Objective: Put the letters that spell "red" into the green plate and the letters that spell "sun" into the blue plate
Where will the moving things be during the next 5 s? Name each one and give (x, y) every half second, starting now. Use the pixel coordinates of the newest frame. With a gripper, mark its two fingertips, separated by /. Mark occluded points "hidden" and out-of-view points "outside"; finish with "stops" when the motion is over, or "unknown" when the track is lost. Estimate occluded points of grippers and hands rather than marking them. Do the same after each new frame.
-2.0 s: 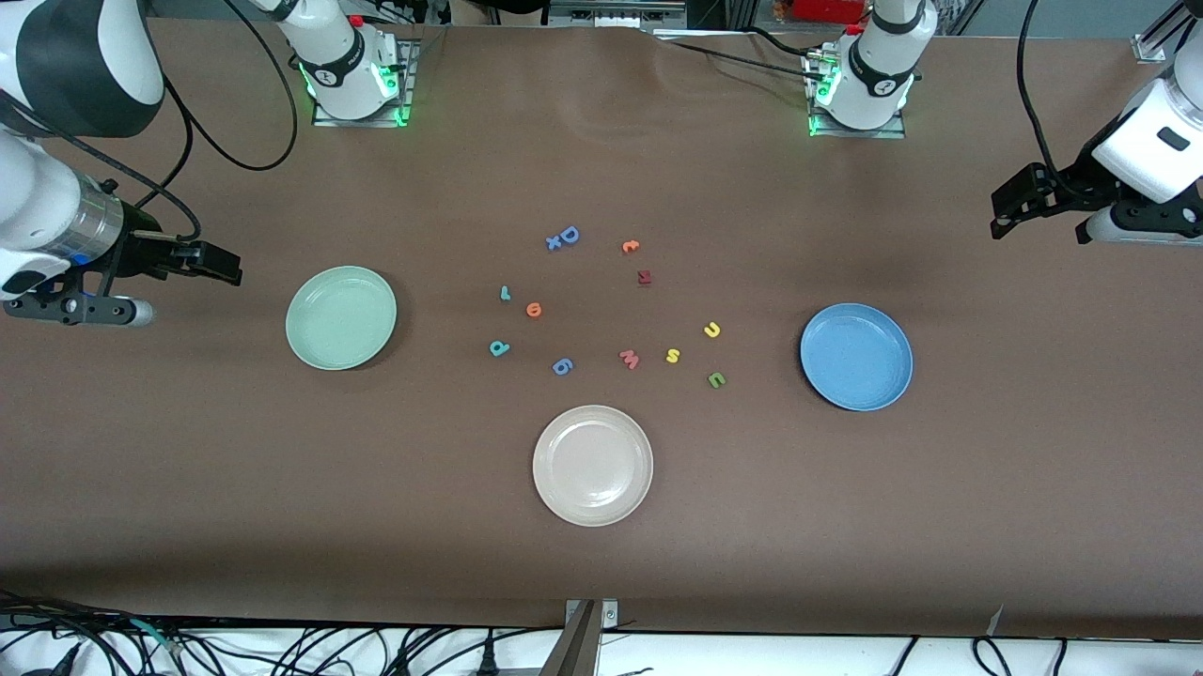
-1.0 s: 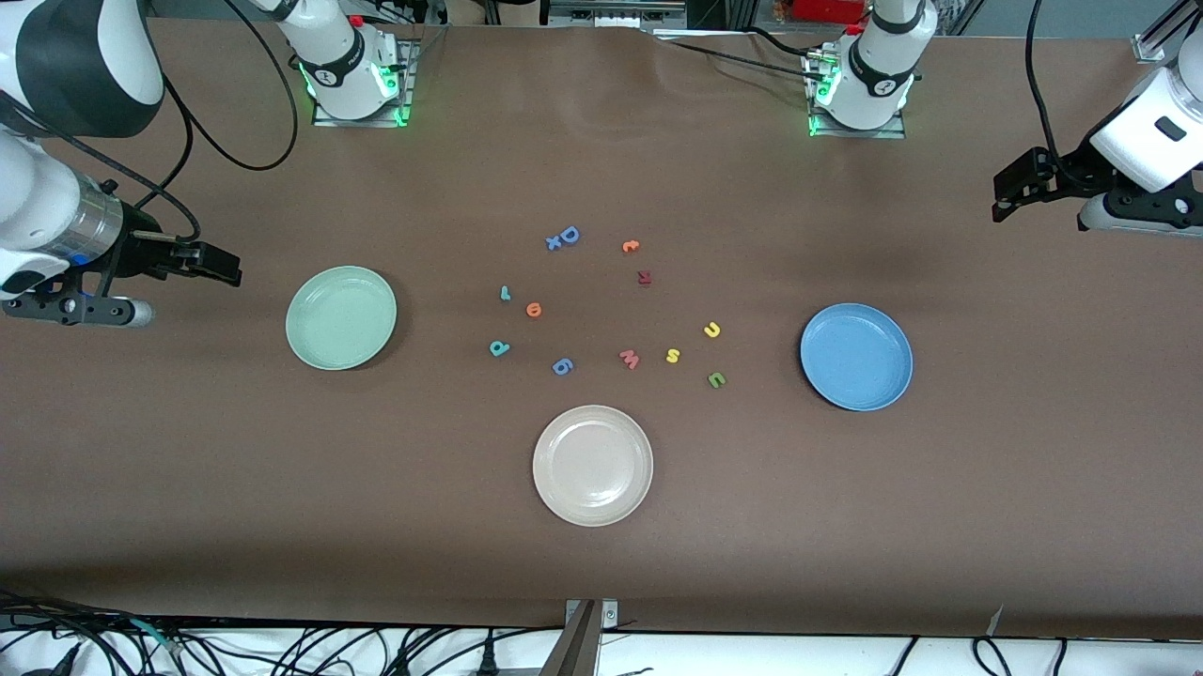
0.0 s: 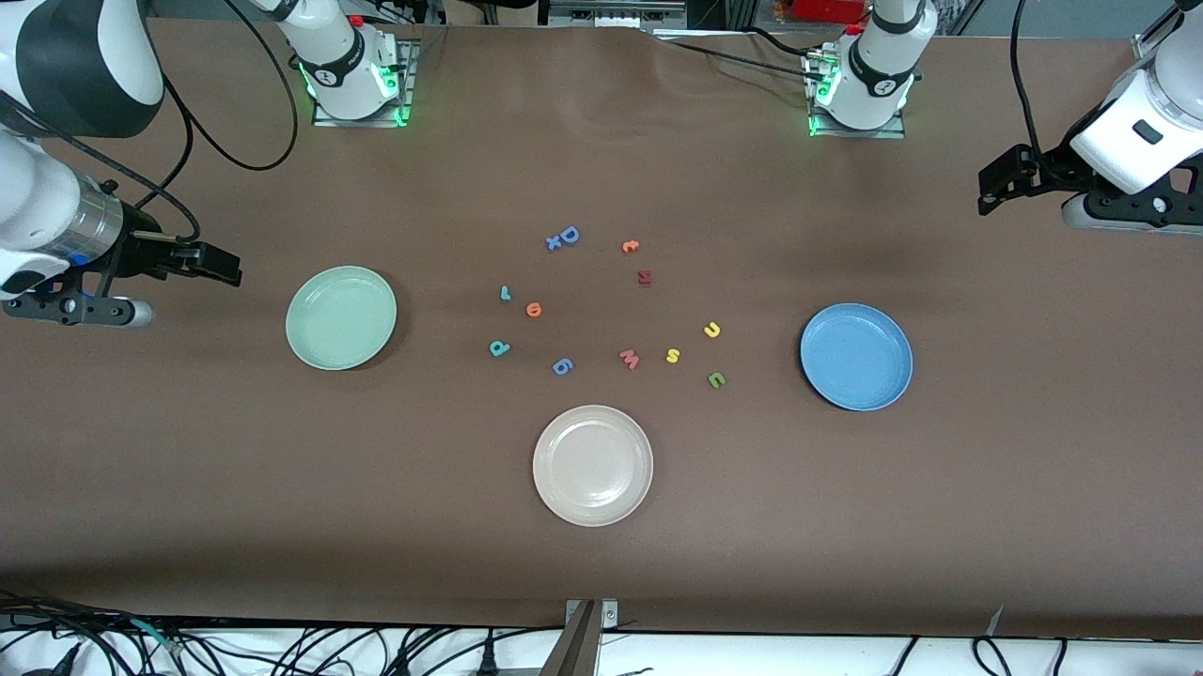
robot's left gripper: (982, 208)/(1058, 213) (980, 208)/(1056, 213) (978, 214)/(1053, 219) (973, 229)/(1047, 235) stops

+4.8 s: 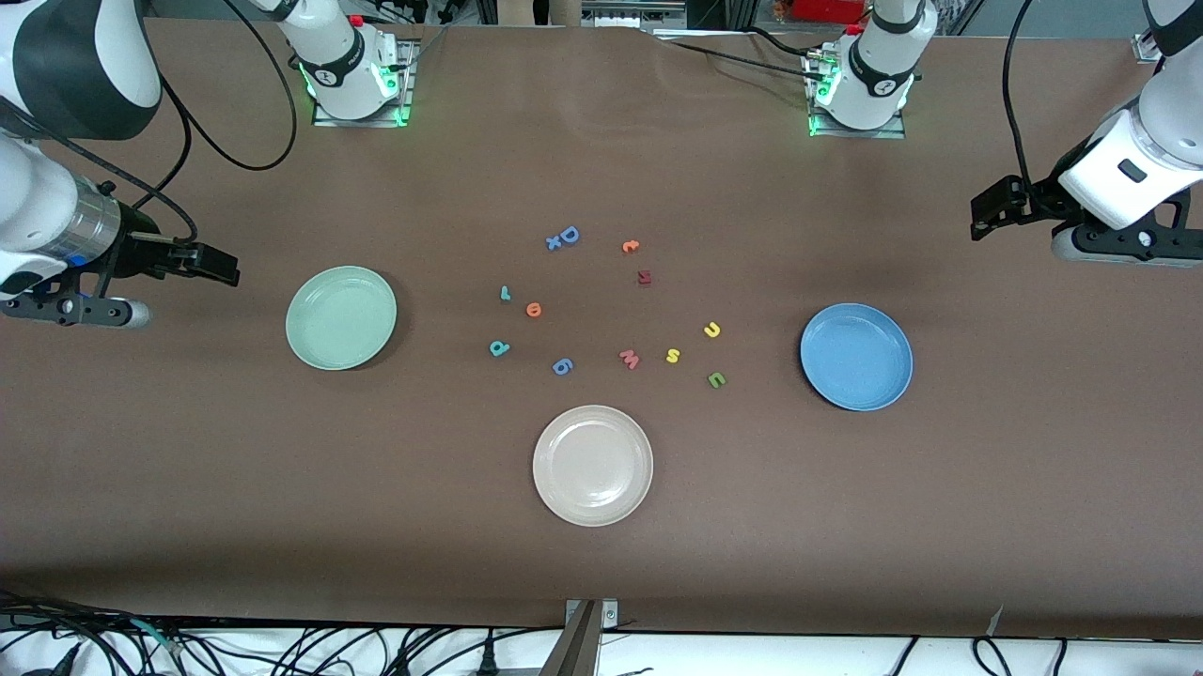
robot's left gripper: (974, 233)/(1048, 238) (974, 233)/(1048, 238) (974, 233)/(1047, 238) (930, 246)/(997, 253) (833, 283)/(895, 293) (741, 315)/(796, 321) (699, 353)/(747, 353) (702, 362)/(736, 361) (697, 376)/(731, 375) (693, 375)/(725, 375) (704, 378)/(720, 378)
robot's right gripper: (168, 273)/(234, 280) (168, 273)/(234, 280) (168, 273)/(234, 280) (166, 273)/(232, 280) (190, 281)/(255, 285) (286, 317)/(348, 322) (411, 339)/(464, 349) (457, 353)/(501, 376) (470, 343)/(503, 377) (481, 338)/(509, 373) (489, 340)/(510, 365)

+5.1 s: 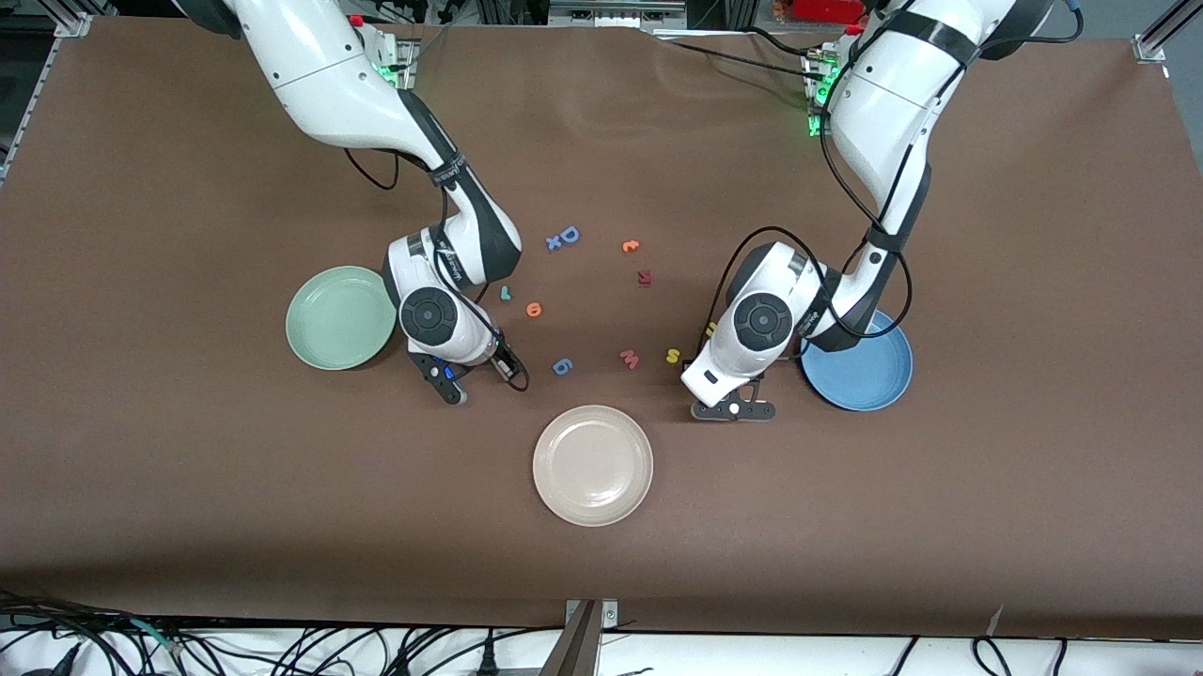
robot's left gripper: (705, 378)/(719, 378) (721, 381)/(736, 381) (769, 380)/(784, 381) (836, 376)/(850, 378) (825, 364)/(843, 367) (802, 356)/(853, 369) (714, 332)/(764, 350) (674, 348)/(718, 367) (658, 345)/(699, 363) (658, 345)/(693, 360) (671, 355)/(682, 360)

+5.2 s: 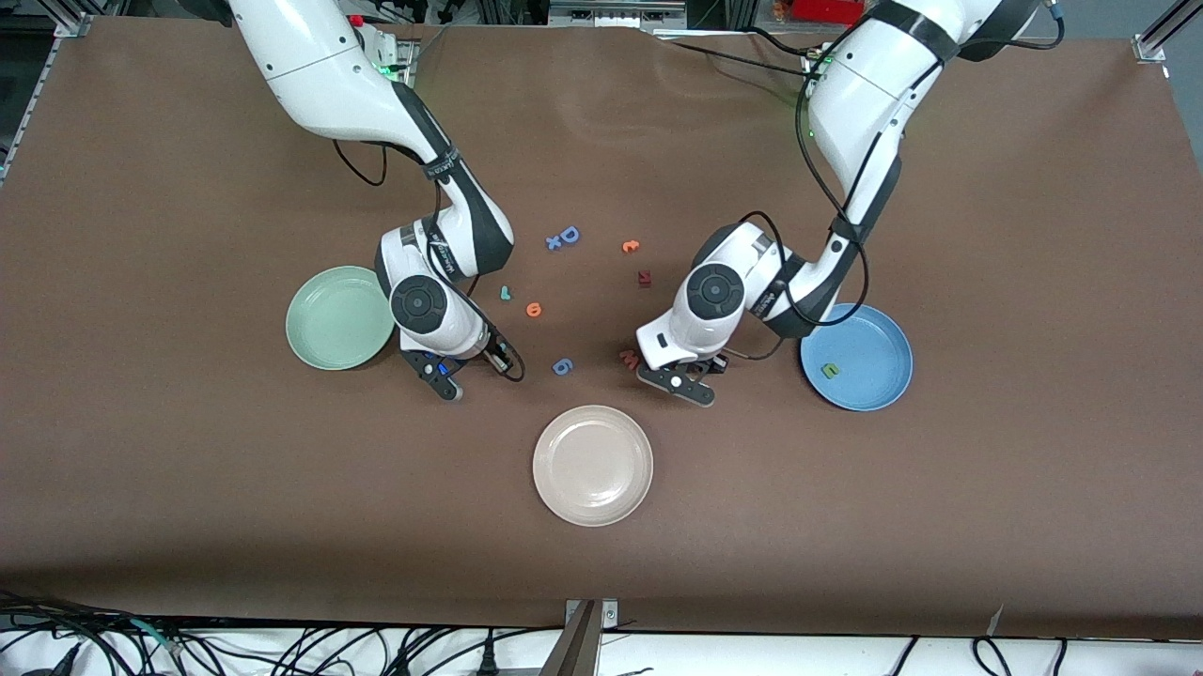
robot's left gripper: (677, 360)/(688, 365) (731, 366)/(743, 371) (813, 359)/(825, 364) (840, 339)/(851, 344) (836, 330)/(871, 344) (790, 316)/(836, 343) (721, 309)/(769, 328) (689, 325)/(736, 336) (689, 325)/(734, 335) (697, 325)/(730, 333) (707, 328)/(721, 332)
robot's right gripper: (487, 345)/(500, 358) (487, 345)/(497, 355) (425, 327)/(437, 336) (313, 313)/(328, 317) (310, 319)/(324, 322) (300, 317)/(336, 324) (321, 305)/(363, 318) (425, 278)/(468, 301) (466, 276)/(505, 301) (476, 281)/(513, 303) (484, 282)/(518, 302)

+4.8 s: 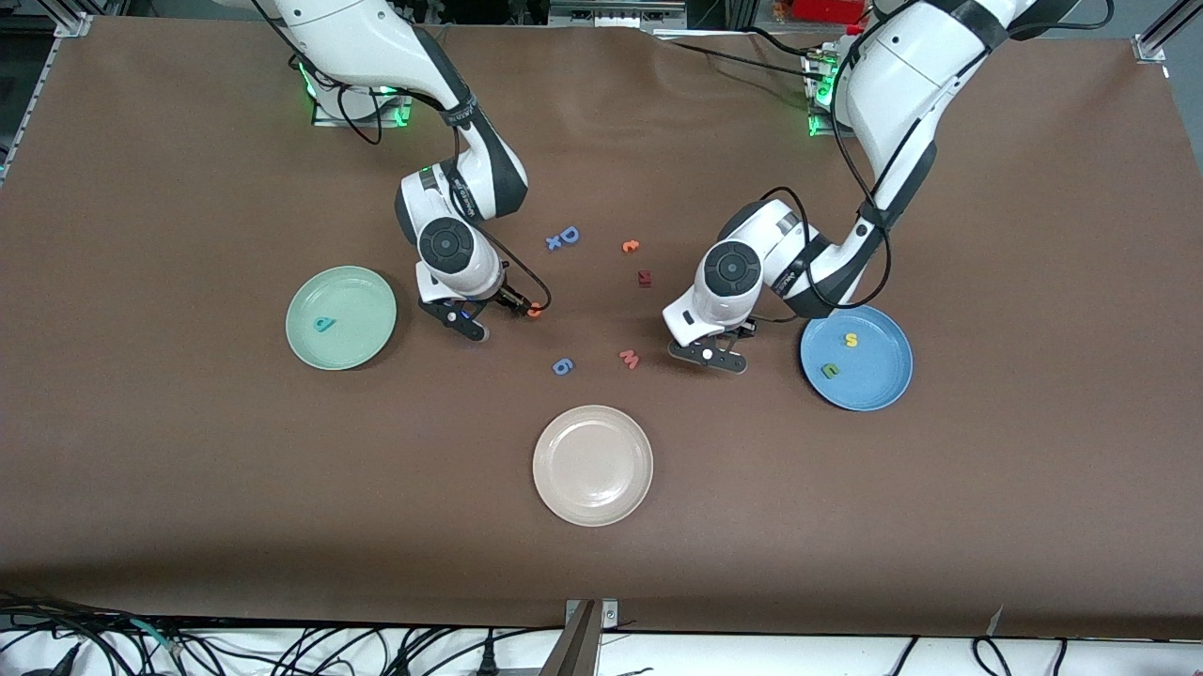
robot's left gripper: (704, 327)/(718, 331) (731, 333)/(746, 337) (824, 351)/(839, 358) (877, 376)/(891, 385) (863, 371)/(885, 387) (864, 351)/(908, 383) (876, 301)/(929, 334) (911, 248)/(979, 276) (947, 253)/(1021, 274) (946, 252)/(1021, 262) (947, 242)/(1022, 248)
robot's right gripper: (480, 283)/(515, 305) (489, 279)/(522, 298) (485, 287)/(513, 300) (491, 290)/(512, 299) (497, 293)/(504, 296) (495, 289)/(503, 293) (431, 299)/(439, 302) (352, 304)/(361, 306) (327, 302)/(343, 305) (342, 299)/(383, 311) (442, 301)/(482, 315)

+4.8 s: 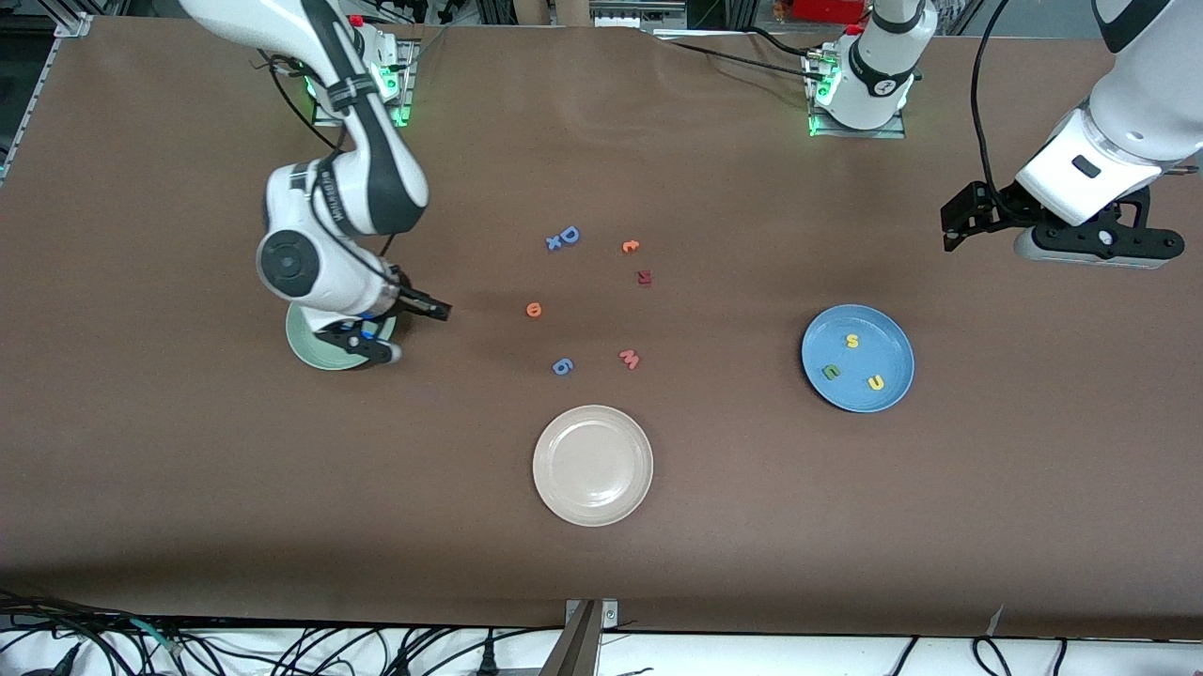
orange letter e: (534, 310) hidden hidden hidden hidden hidden hidden hidden hidden (359, 327) (359, 327)
robot's right gripper: (400, 295)/(440, 310) (474, 306)/(513, 319) (500, 305)/(538, 317) (515, 305)/(552, 314) (530, 311)/(544, 314) (528, 311)/(542, 315) (439, 317)/(454, 321) (366, 313)/(381, 316) (340, 318)/(364, 322) (304, 309)/(354, 318) (220, 269)/(280, 279)

